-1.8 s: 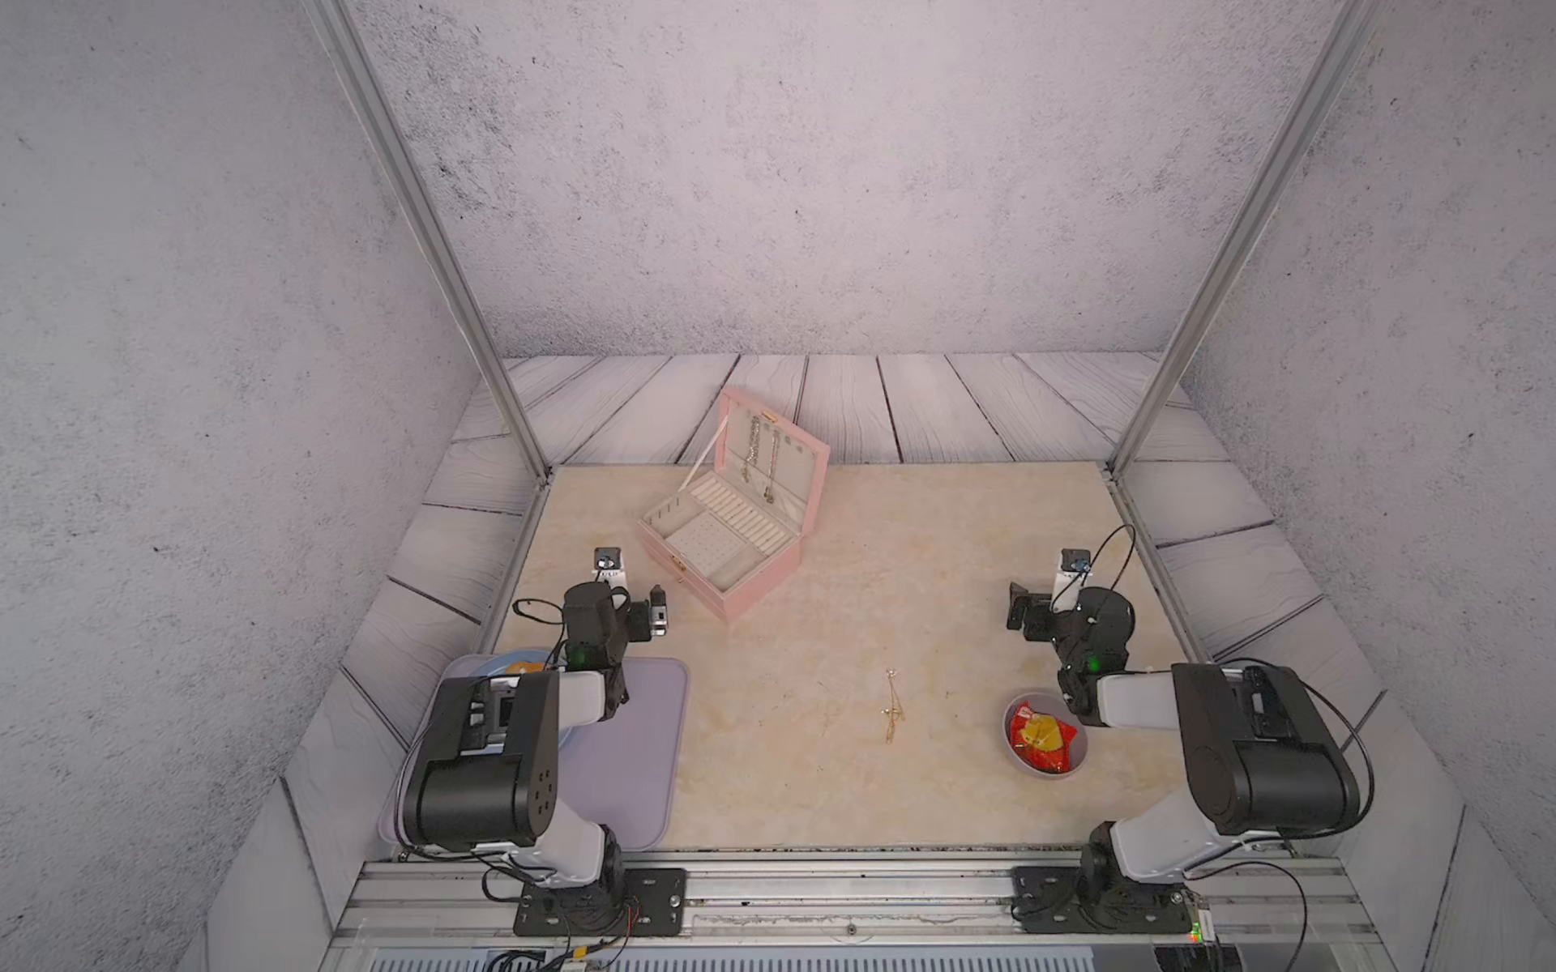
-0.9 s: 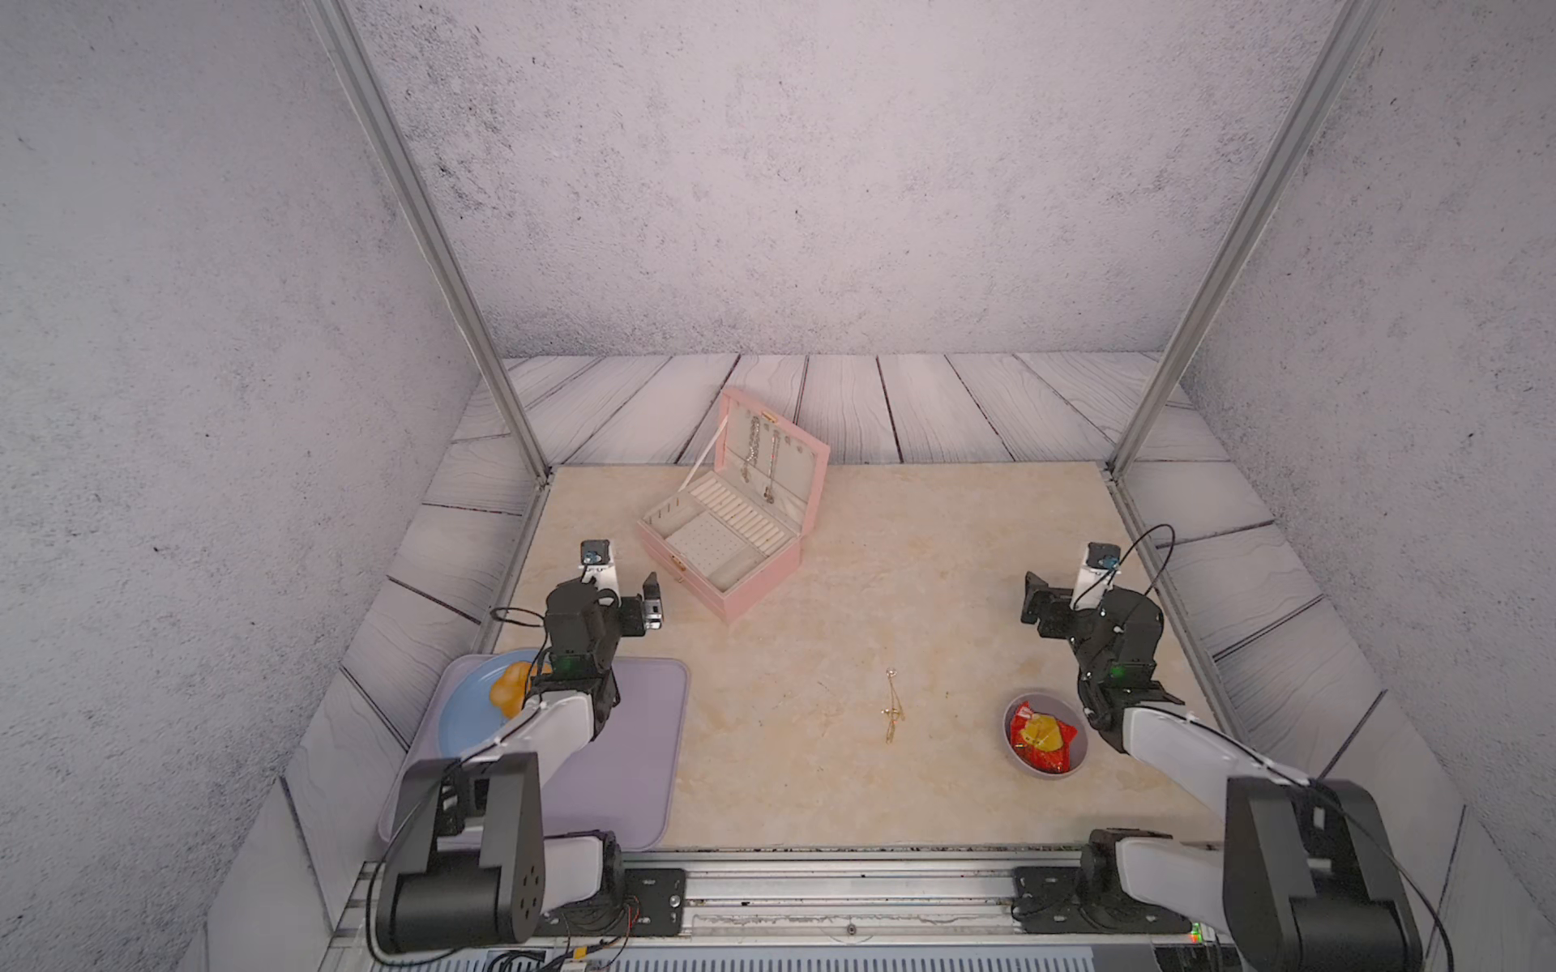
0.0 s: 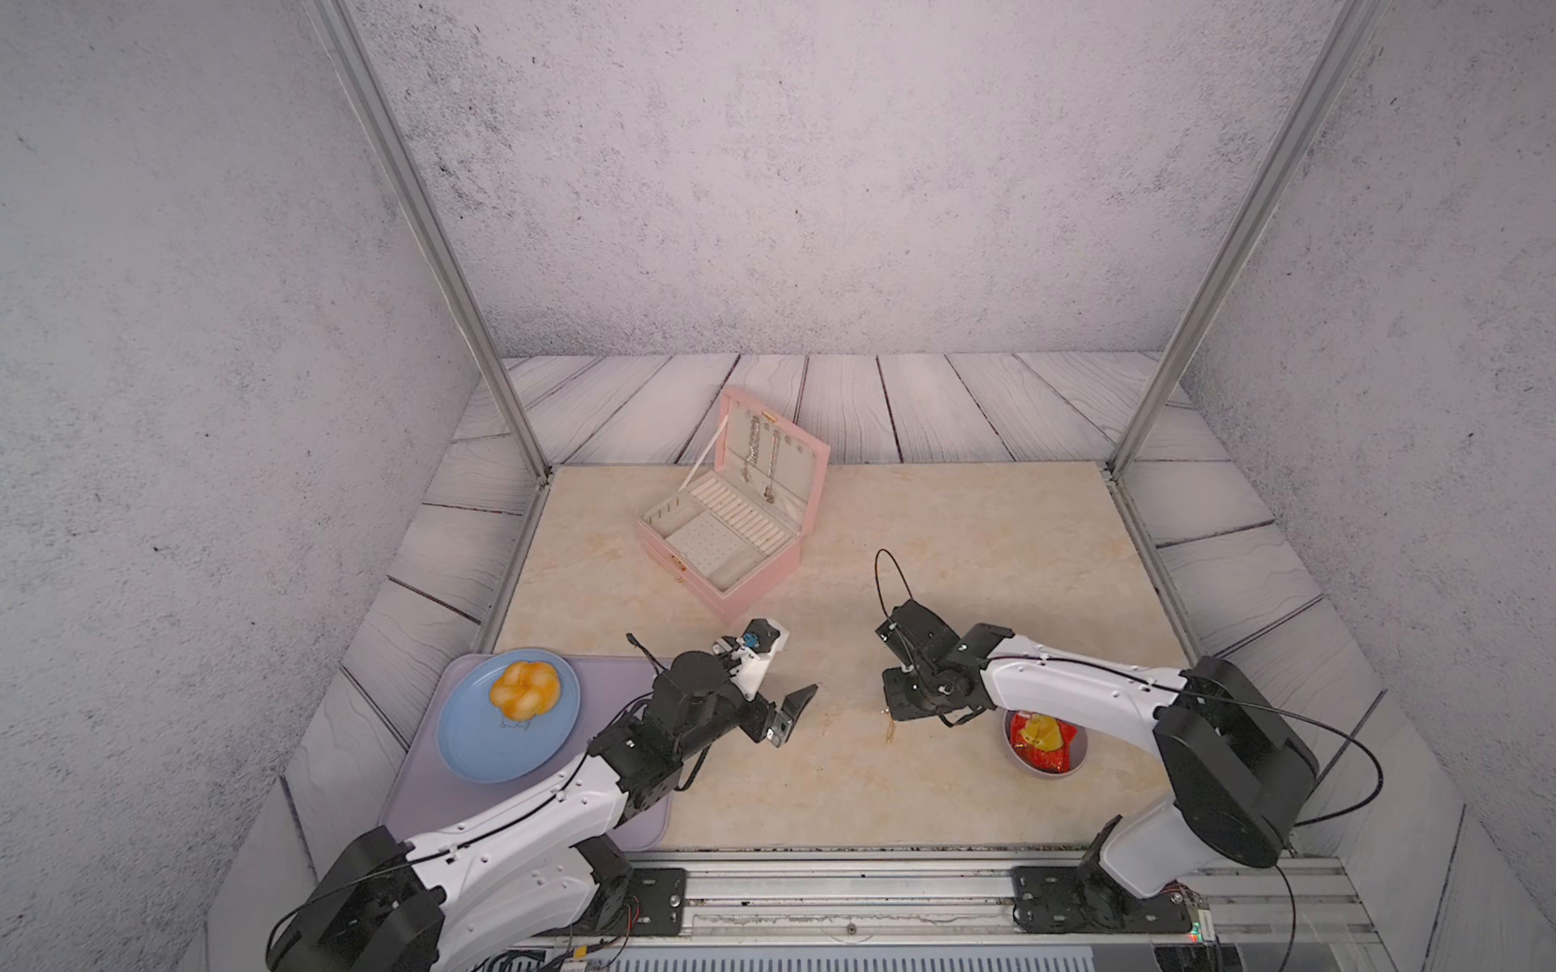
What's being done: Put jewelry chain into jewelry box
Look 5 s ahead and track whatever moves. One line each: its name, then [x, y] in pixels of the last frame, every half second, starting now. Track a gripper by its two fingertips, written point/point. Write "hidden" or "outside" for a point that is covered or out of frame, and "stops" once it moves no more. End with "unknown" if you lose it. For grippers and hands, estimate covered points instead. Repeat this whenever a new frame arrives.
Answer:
gold jewelry chain: [892, 707] [892, 707] [892, 709] [899, 702] [904, 688] [899, 677] [893, 668] [887, 666] [889, 664] [893, 669] [889, 686]
robot's left gripper: [765, 646]/[813, 689] [767, 649]/[815, 692] [767, 650]/[815, 693] [795, 651]/[836, 702] [849, 644]/[879, 693] [873, 659]/[894, 700] [880, 655]/[897, 688] [887, 657]/[893, 671] [888, 663]/[892, 671] [884, 674]/[885, 677] [868, 684]/[869, 686]
robot's right gripper: [893, 701]/[913, 698] [884, 714]/[899, 711] [892, 706]/[893, 706] [903, 674]/[904, 674] [907, 654]/[908, 654] [899, 639]/[900, 638] [892, 637]/[892, 636] [884, 636]/[885, 636] [886, 633]/[887, 633] [903, 632]/[904, 631] [900, 669]/[901, 669]

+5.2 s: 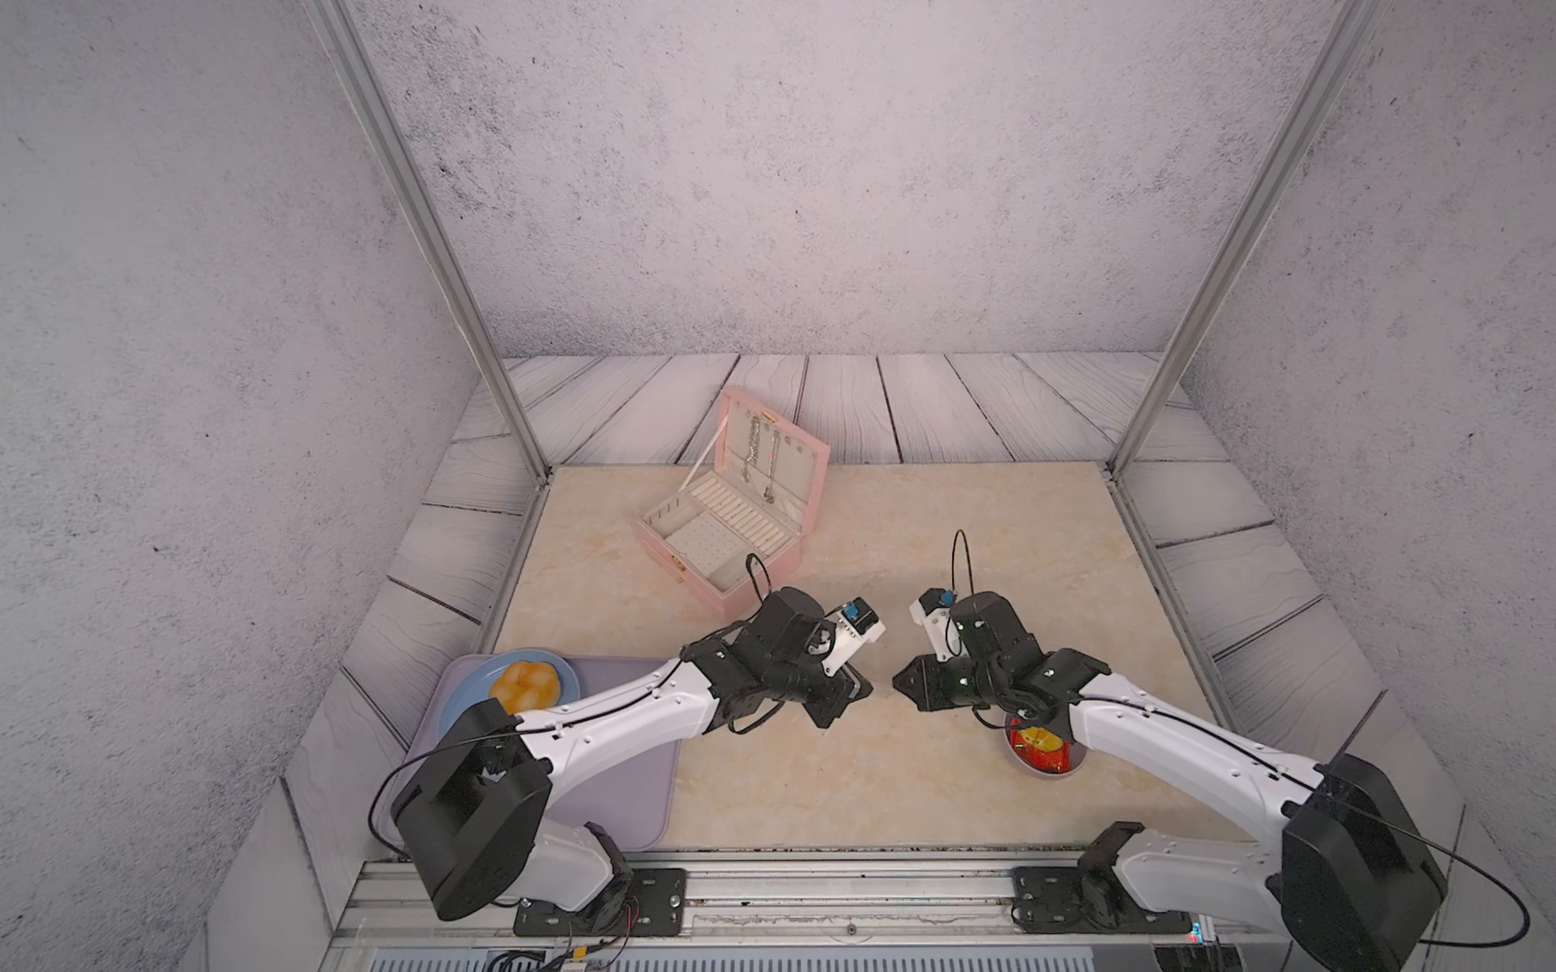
robot's left gripper: [868, 688]/[869, 690] [868, 701]/[870, 703] [885, 709]/[887, 710] [898, 711]/[900, 713] [908, 707]/[909, 709] [905, 710]/[910, 715] [902, 712]/[906, 716] [894, 699]/[898, 702] [879, 688]/[883, 692] [878, 665]/[882, 669] [890, 646]/[894, 651]
robot's right gripper: [895, 682]/[902, 681] [888, 707]/[903, 697] [882, 724]/[892, 700] [881, 723]/[890, 696] [883, 714]/[887, 699] [894, 693]/[895, 693] [903, 689]/[903, 689] [900, 693]/[900, 692] [891, 713]/[904, 698] [890, 714]/[905, 690] [888, 689]/[904, 658]

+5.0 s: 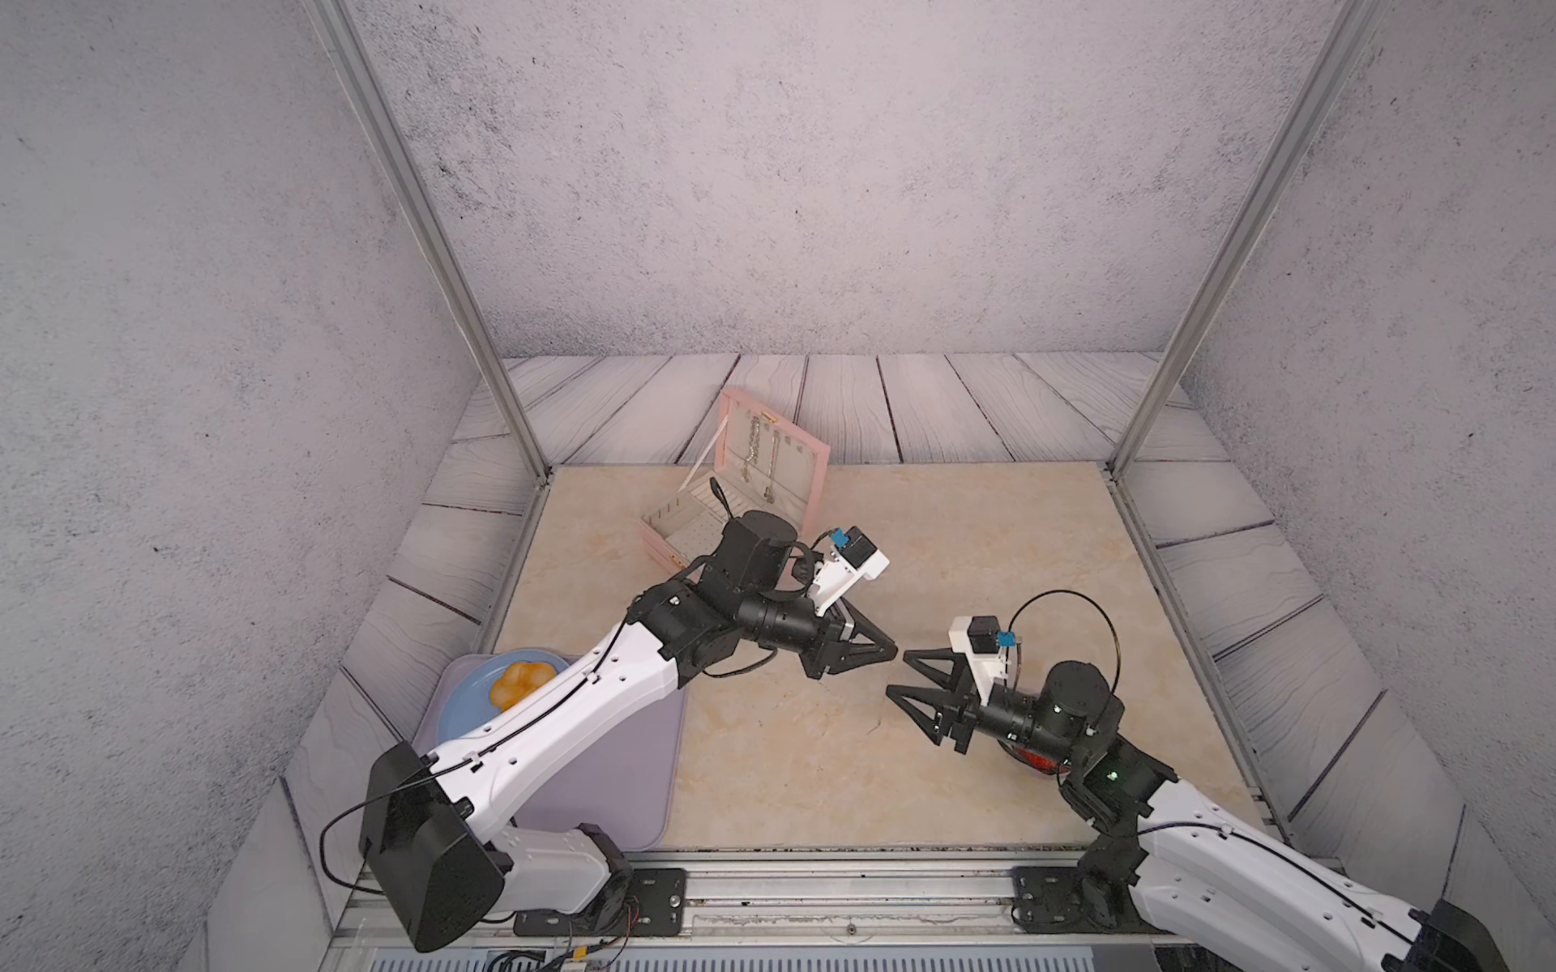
pink jewelry box: [737, 505] [737, 505] [737, 505] [737, 505] [737, 505] [737, 505] [737, 505] [737, 505] [737, 505] [746, 508] [771, 516]
gold jewelry chain: [885, 688] [890, 683] [891, 675] [895, 660] stops
robot's left gripper: [890, 646]/[894, 651] [896, 641]/[899, 646] [881, 645]/[884, 650] [861, 667]/[865, 671] [872, 657]/[876, 661] [876, 664]/[886, 672] [841, 639]/[871, 662] [708, 533]/[757, 539] [631, 505]/[676, 496] [656, 512]/[687, 505] [691, 552]/[708, 552]
robot's right gripper: [888, 689]/[904, 658] [871, 678]/[882, 657] [896, 647]/[896, 646] [907, 622]/[907, 621] [912, 612]/[913, 611] [924, 616]/[924, 615] stops

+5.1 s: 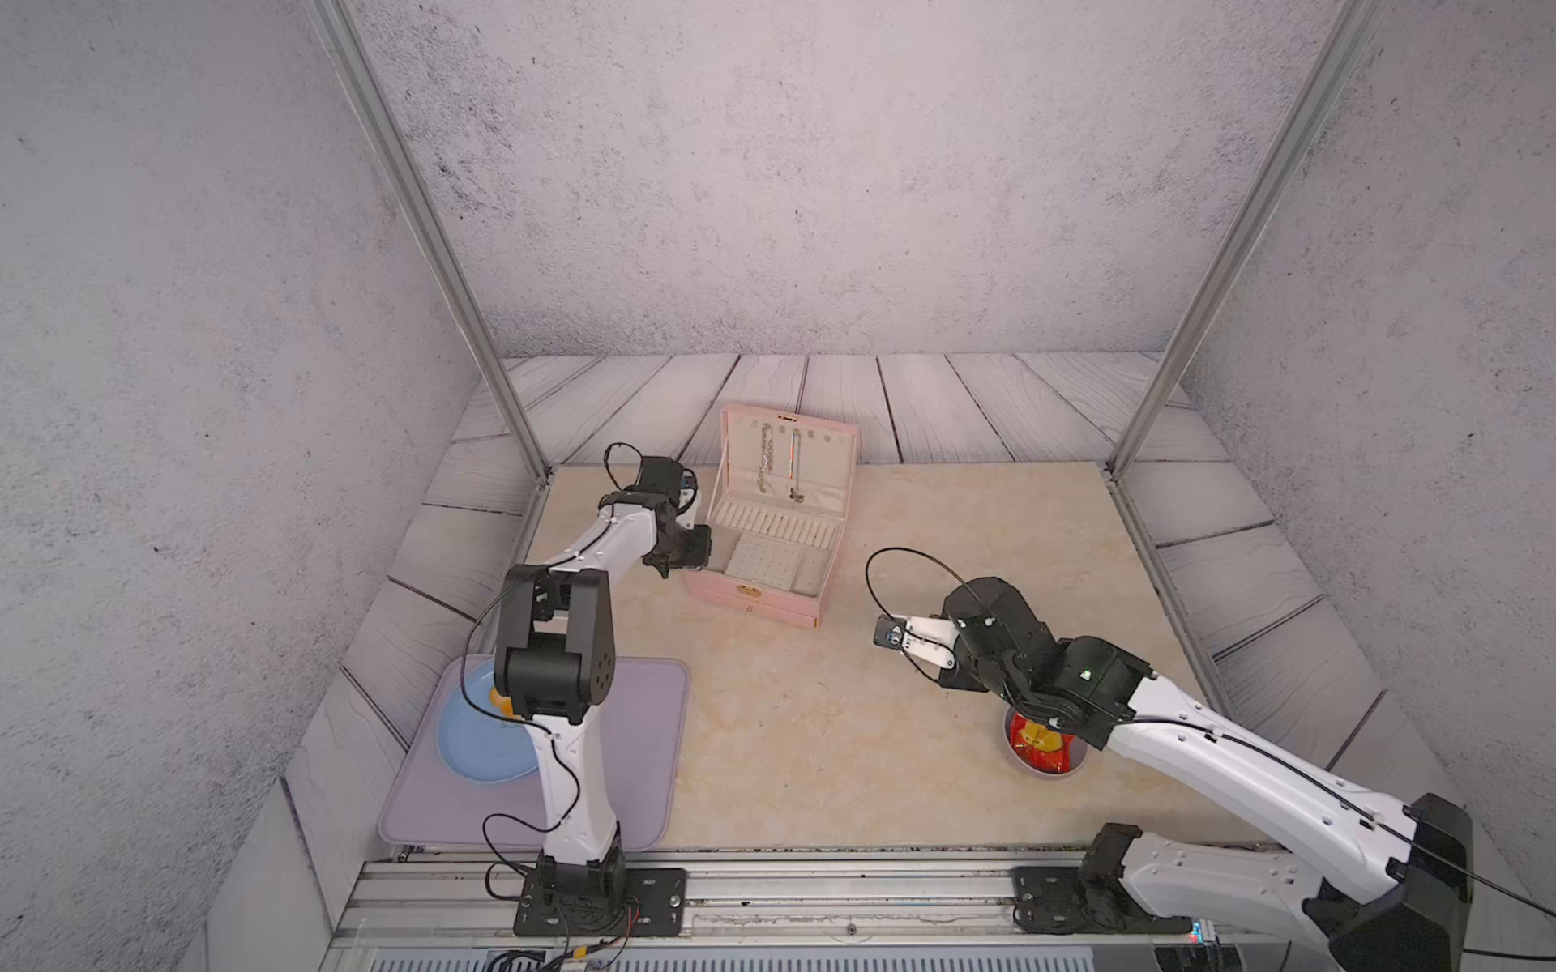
pink jewelry box: [776, 518] [795, 578] [832, 624] stops
robot's left gripper: [694, 561]/[706, 561] [713, 639]/[720, 639] [733, 685]/[768, 685] [803, 591]/[828, 614] [867, 556]/[884, 588] [883, 540]/[899, 570] [885, 527]/[902, 555] [893, 528]/[905, 556] [894, 541]/[895, 558] [889, 543]/[890, 555] [883, 542]/[888, 569]

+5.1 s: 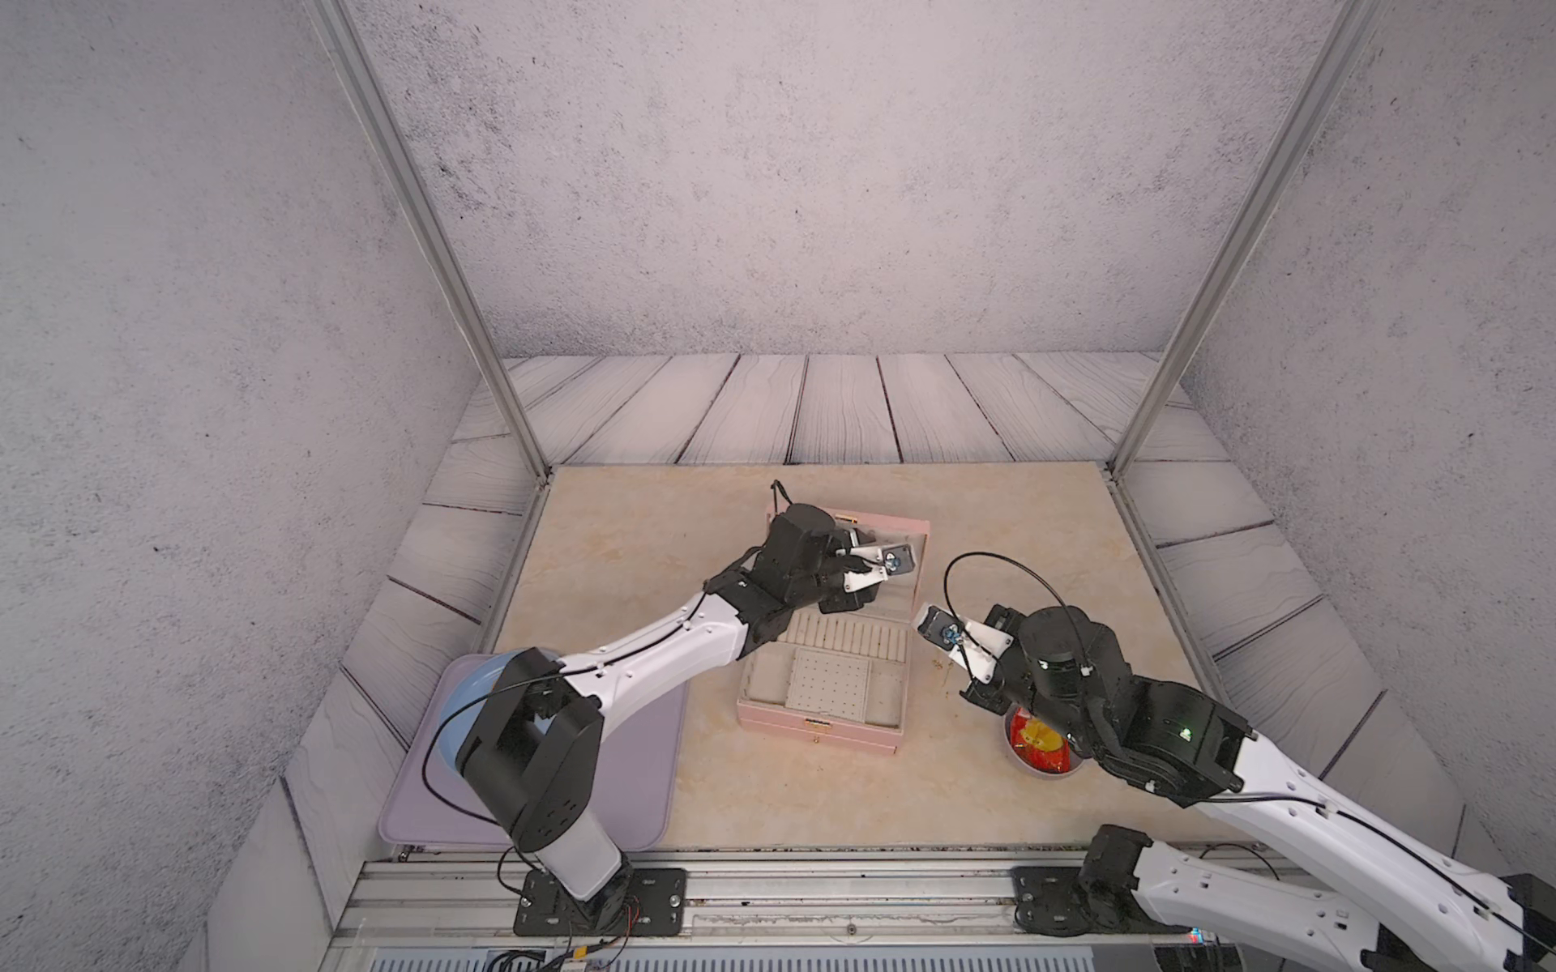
gold jewelry chain: [931, 661] [909, 642] [894, 632] [890, 632] [885, 619] [878, 598] [876, 575] stops
robot's left gripper: [871, 540]/[880, 574] [842, 583]/[864, 617] [871, 615]/[890, 643] [882, 622]/[893, 638] [877, 616]/[881, 620] [858, 582]/[863, 585] [846, 550]/[851, 552] [848, 549]/[853, 552] [852, 553]/[857, 556] [854, 555]/[859, 557] [867, 572]/[873, 574]
robot's right gripper: [946, 625]/[946, 624] [922, 611]/[923, 610] [898, 593]/[898, 593] [895, 593]/[895, 592] [892, 584]/[893, 584] [892, 558]/[893, 558] [897, 541]/[897, 540] [897, 538]/[897, 537] [894, 539]/[900, 536] [895, 545]/[905, 539] [909, 549]/[936, 530]

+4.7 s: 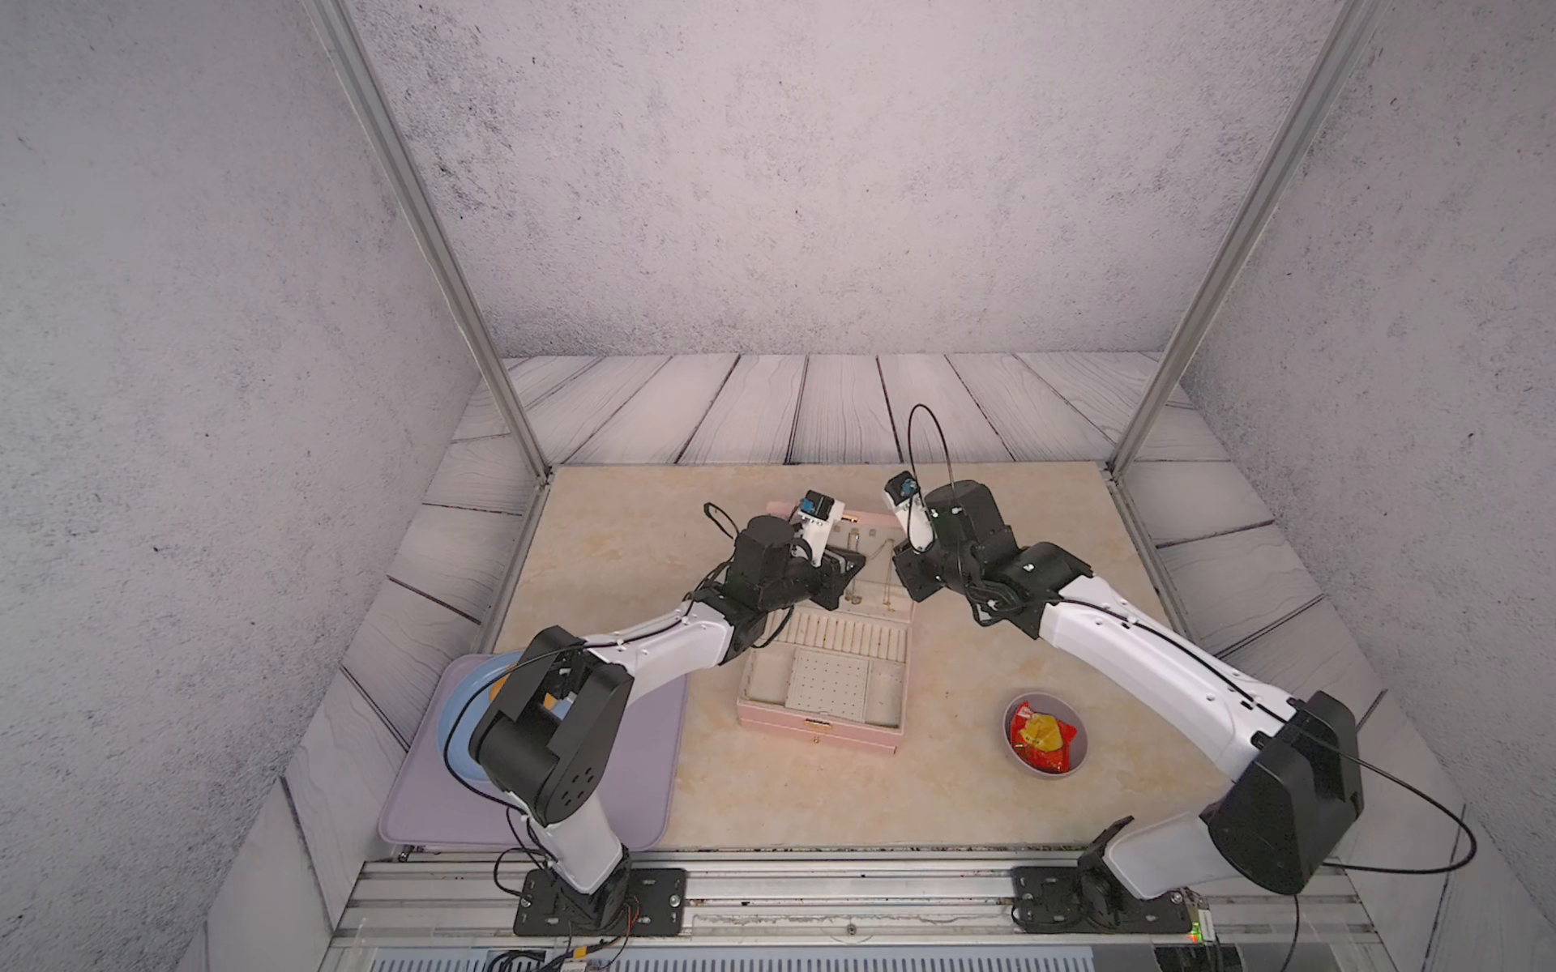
robot's left gripper: [858, 557]/[863, 560] [864, 570]/[877, 575] [860, 579]/[881, 590] [830, 587]/[853, 601] [826, 588]/[850, 603] [825, 592]/[848, 607] stops
robot's right gripper: [897, 551]/[912, 542] [902, 551]/[933, 522] [895, 550]/[917, 503] [882, 554]/[888, 518] [886, 543]/[888, 529] [885, 541]/[887, 527] [884, 549]/[891, 503] [887, 545]/[893, 512] [888, 535]/[890, 522] [888, 534]/[891, 516] [909, 499]/[944, 471]

